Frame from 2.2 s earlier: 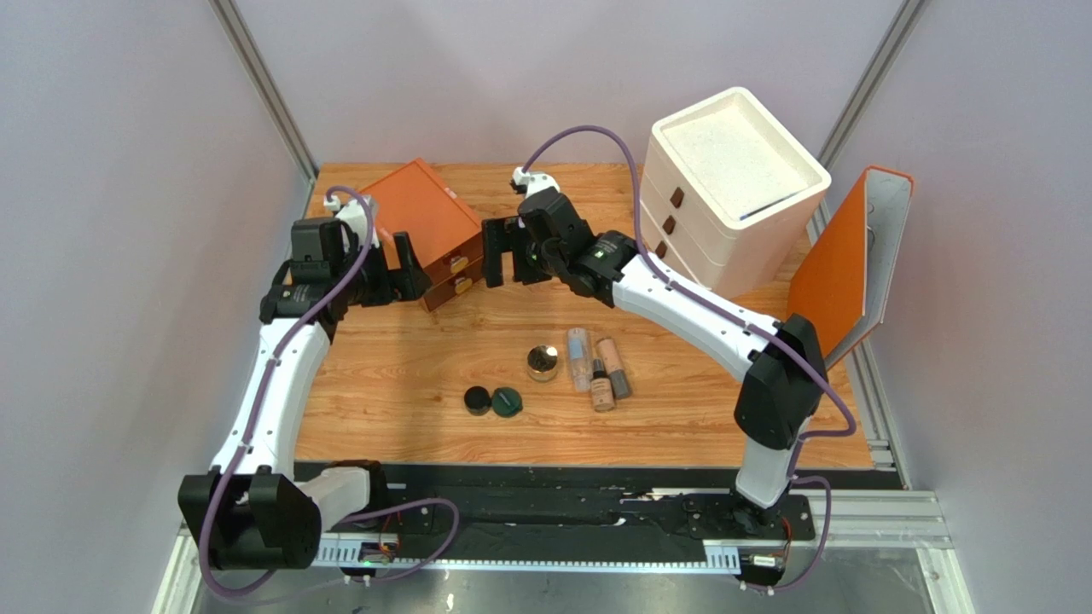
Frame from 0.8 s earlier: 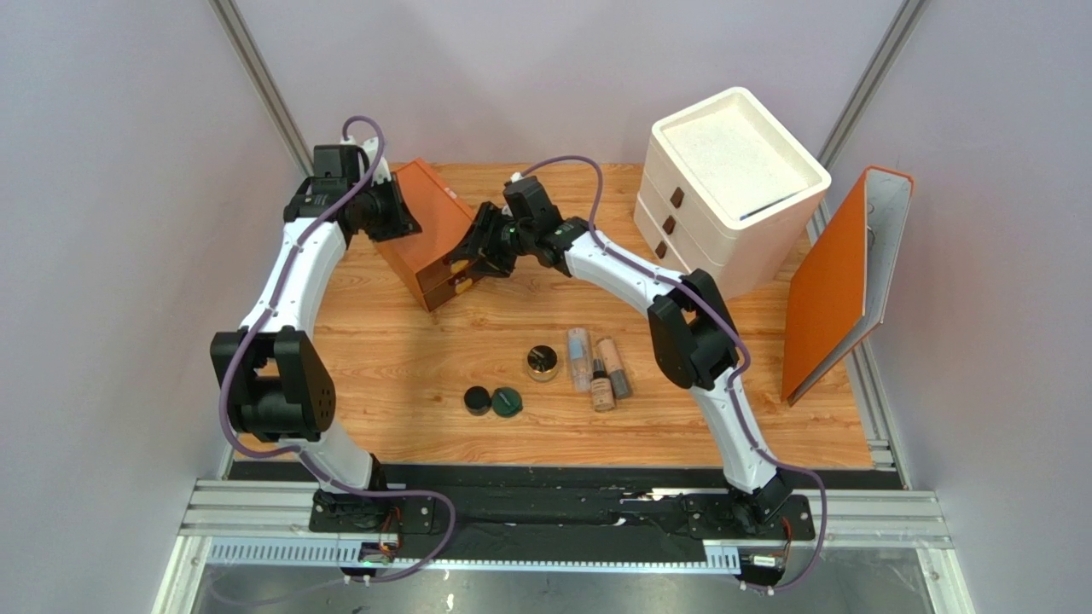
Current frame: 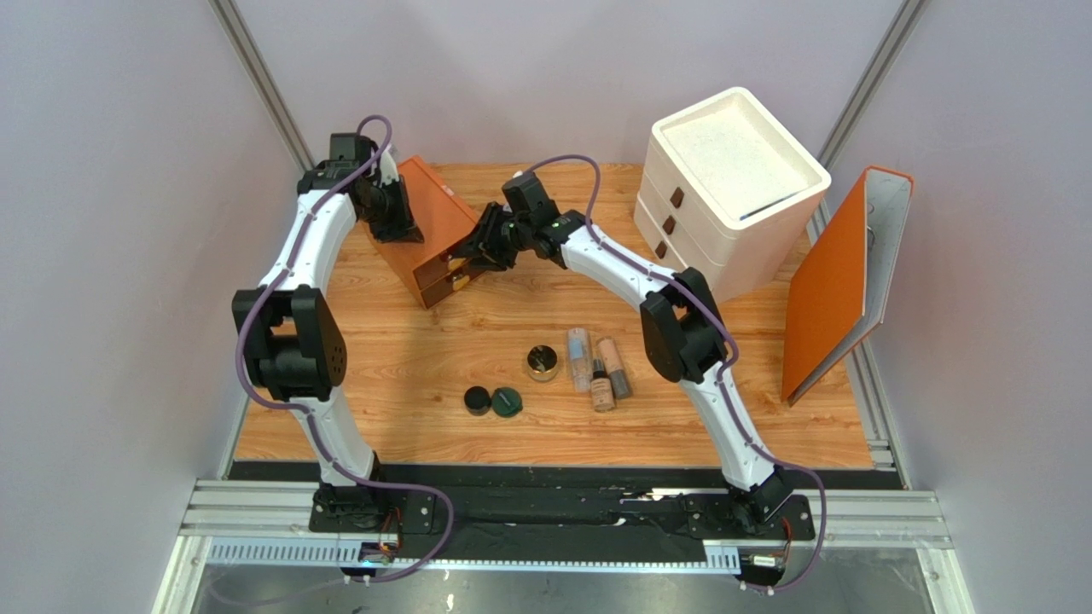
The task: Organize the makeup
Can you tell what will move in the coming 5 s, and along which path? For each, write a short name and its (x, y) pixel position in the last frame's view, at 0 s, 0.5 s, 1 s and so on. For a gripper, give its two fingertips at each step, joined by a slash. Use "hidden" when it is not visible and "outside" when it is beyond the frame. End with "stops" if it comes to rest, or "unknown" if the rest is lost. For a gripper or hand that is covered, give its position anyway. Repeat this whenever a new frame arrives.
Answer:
clear upper drawer: (439, 246) (452, 261) (466, 276) stops
clear plastic bottle: (578, 358) (578, 358) (578, 358) (578, 358) (573, 360) (564, 362) (563, 363) (558, 347) (532, 290) (478, 258) (463, 273)
robot's right gripper: (460, 256)/(470, 263) (480, 276)/(487, 279) (495, 291)/(516, 298) (562, 322)/(590, 321) (581, 347)/(606, 344) (569, 336)/(594, 333) (556, 342)/(579, 340) (562, 349)/(575, 348) (528, 277)/(544, 278) (464, 223)/(477, 230) (449, 243)/(474, 254)

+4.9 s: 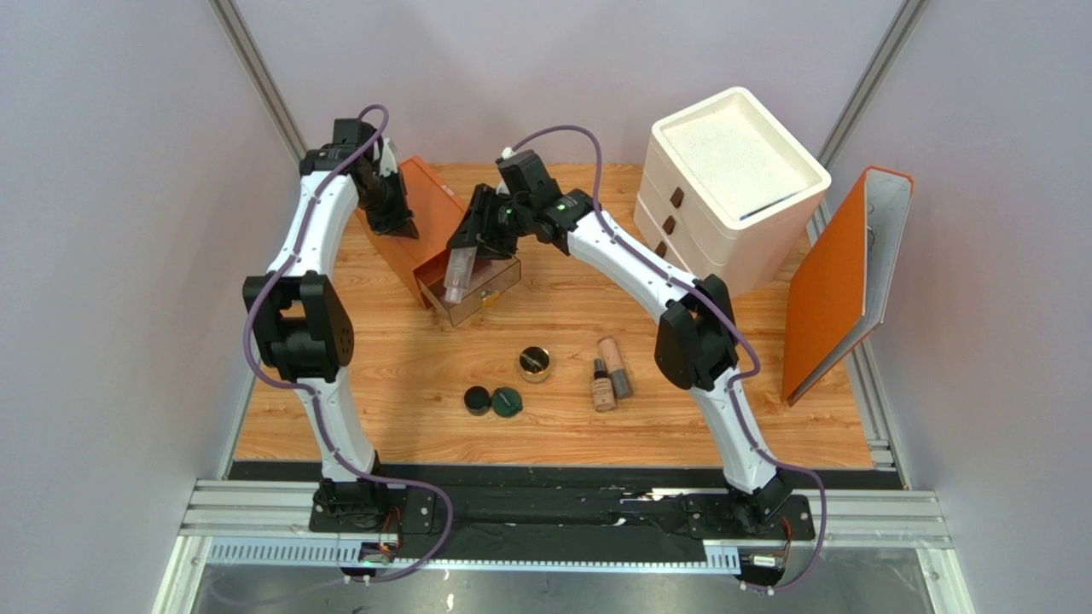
clear plastic bottle: (461, 269) (467, 283) stops
beige tube with grey cap: (614, 367) (614, 367) (614, 367) (620, 366) (619, 345) (555, 246) (471, 252) (452, 273) (446, 270) (468, 273) (469, 275)
foundation bottle with black cap: (601, 387) (601, 387) (601, 387) (608, 401) (600, 403) (599, 402) (604, 401) (620, 399) (637, 394) (639, 394) (626, 379)
robot's right gripper: (453, 245)/(471, 253) (458, 236)/(488, 248) (569, 298)/(605, 298) (608, 361)/(635, 357) (619, 332)/(628, 330) (549, 227)/(560, 228) (467, 236)/(477, 240) (441, 242)/(479, 256) (505, 253)/(551, 252) (629, 399)/(676, 386) (637, 409)/(649, 407)

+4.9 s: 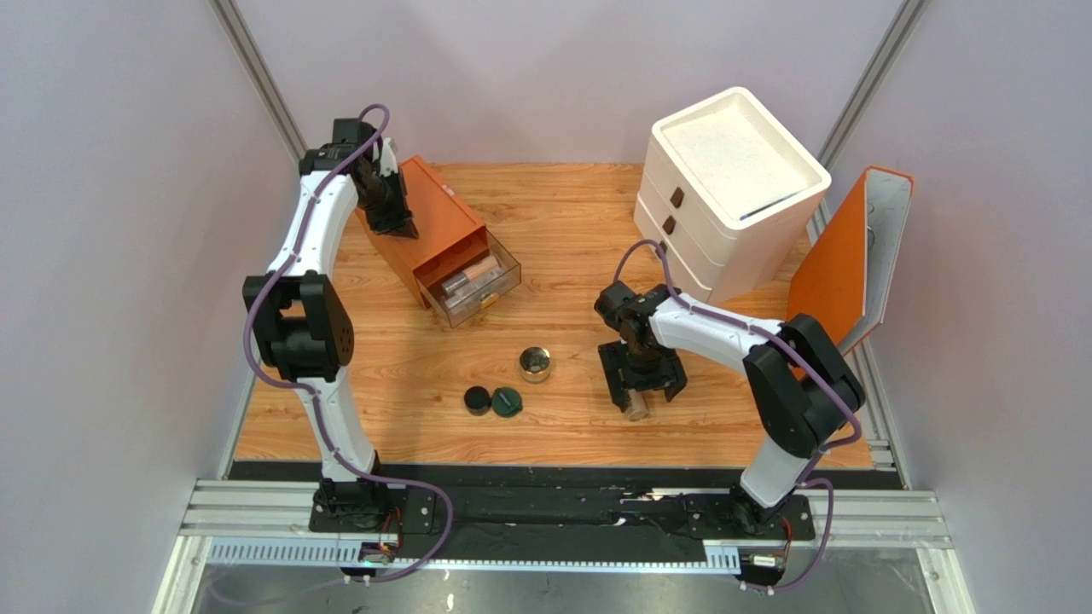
clear upper drawer: (469, 278) (469, 278) (469, 278) (469, 278) (469, 278) (469, 278) (459, 268) (441, 249) stops
beige tube with grey cap: (469, 275) (469, 275) (469, 275) (469, 275) (464, 264) (462, 258) (456, 254) hidden hidden hidden hidden
foundation bottle with black cap: (635, 396) (593, 317) (528, 273) (474, 260) (458, 274) (457, 275) (450, 269) hidden hidden hidden hidden
robot's right gripper: (625, 409)/(666, 399) (612, 366)/(626, 363) (509, 260)/(523, 261) (457, 256)/(469, 262) (451, 247)/(479, 260) (510, 285)/(511, 285) (498, 298)/(498, 298) (463, 267)/(463, 267) (472, 291)/(484, 300) (462, 274)/(474, 289) (463, 280)/(474, 294)

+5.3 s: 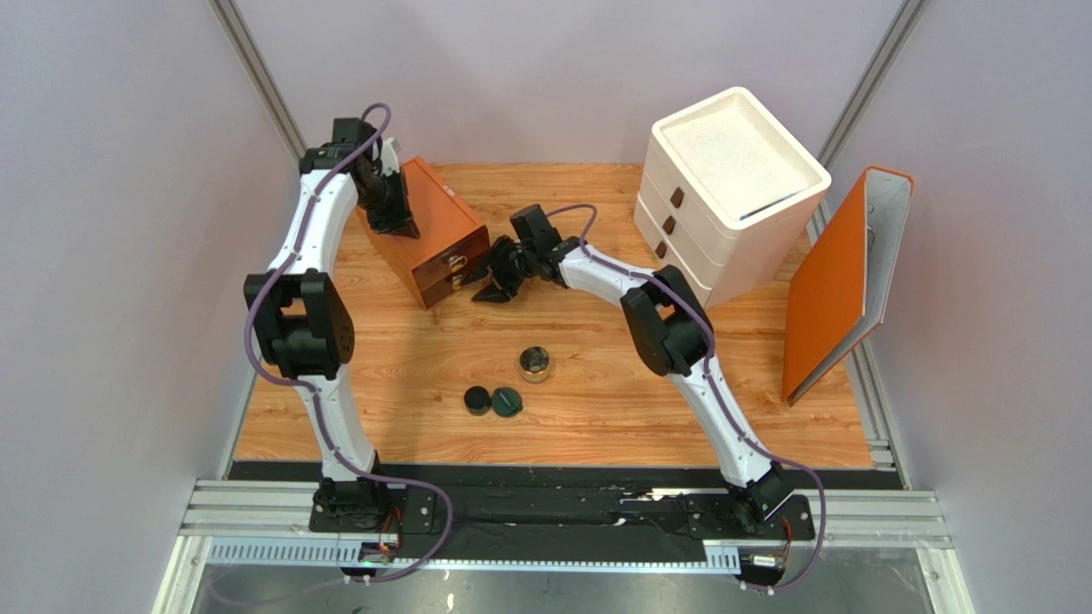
clear lower drawer: (440, 263) (440, 263) (440, 263) (440, 263) (445, 268) (463, 288) (471, 297) stops
round gold jar: (536, 363) (536, 363) (536, 363) (536, 363) (536, 363) (536, 363) (536, 363) (536, 363) (538, 361) (542, 355) (493, 295)
robot's right gripper: (463, 281)/(474, 295) (461, 279)/(471, 293) (457, 265)/(466, 280) (460, 274)/(470, 289) (465, 283)/(470, 289) (496, 316)/(506, 323) (498, 302)/(538, 308) (511, 375)/(550, 360) (526, 374)/(561, 360) (531, 363)/(555, 354) (482, 297)/(506, 289)

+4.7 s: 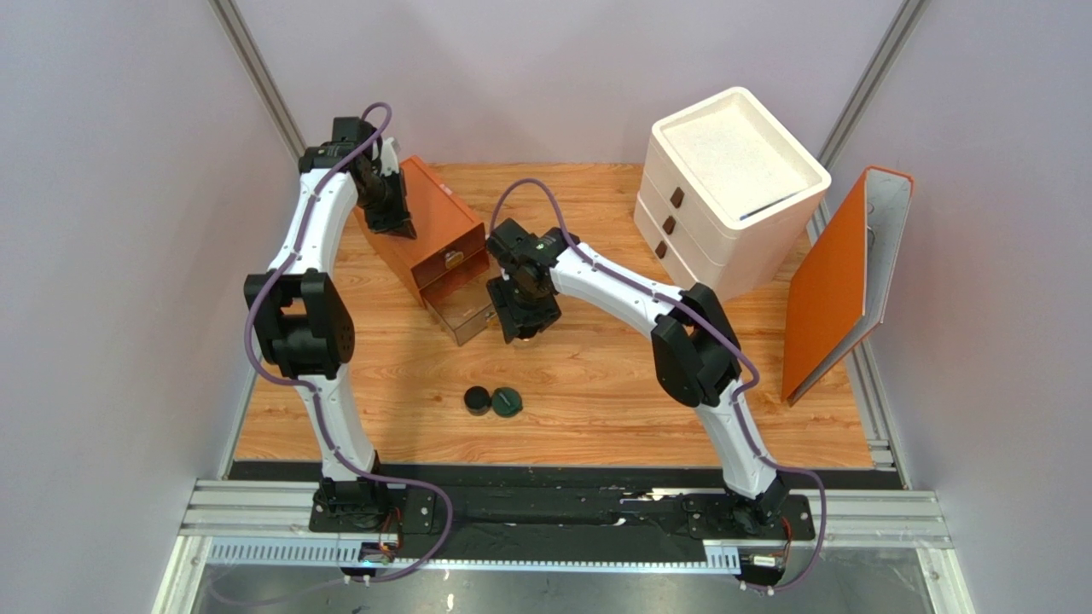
round gold jar: (524, 326) (468, 270) (473, 292) (476, 300) (478, 300) hidden hidden (478, 300) (478, 300) (479, 300) hidden
dark green round puff: (507, 401) (507, 401) (507, 401) (507, 401) (507, 401) (507, 401) (507, 401) (501, 370) (486, 311) (479, 300) hidden
robot's right gripper: (513, 339)/(536, 330) (458, 276)/(483, 270) (462, 297)/(489, 292) (466, 296)/(501, 288) (510, 380)/(535, 360) (504, 397)/(528, 377) (513, 393)/(514, 393) (514, 371)/(515, 371) (489, 295)/(489, 294) (470, 284)/(485, 275) (468, 309)/(504, 285)

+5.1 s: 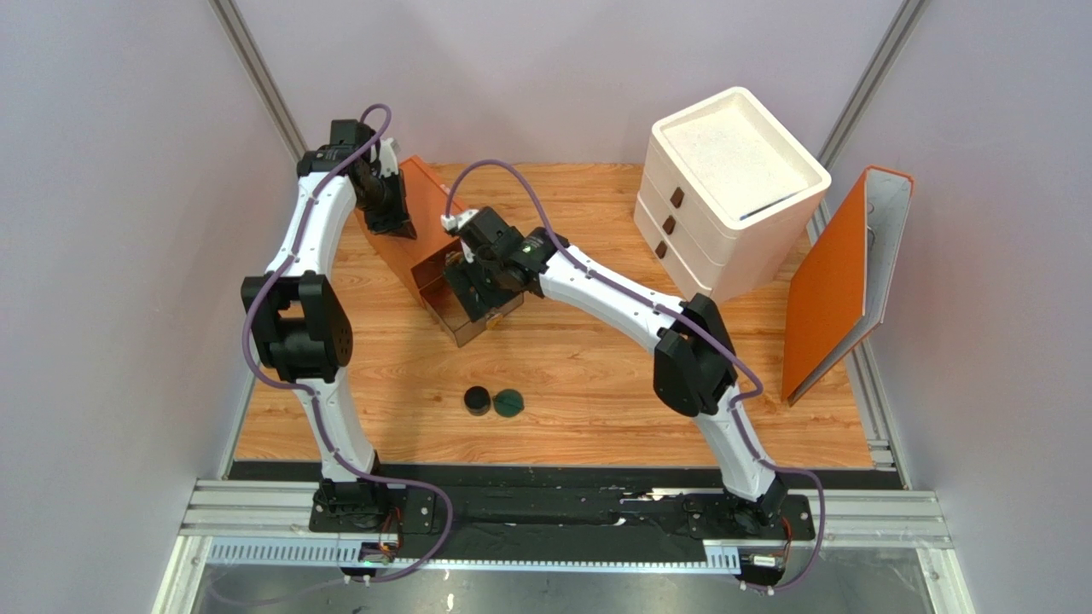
dark green round puff: (508, 403) (508, 403) (505, 404) (507, 396) (490, 345) (482, 350) hidden hidden hidden hidden (481, 351)
robot's right gripper: (472, 314)/(506, 291) (517, 399)/(539, 379) (512, 409)/(519, 402) (517, 396)/(517, 395) (474, 291)/(475, 290) (467, 303)/(487, 290) (479, 382)/(508, 358) (459, 416)/(487, 383) (475, 408)/(483, 399) (479, 379)/(492, 365) (467, 264)/(484, 255)

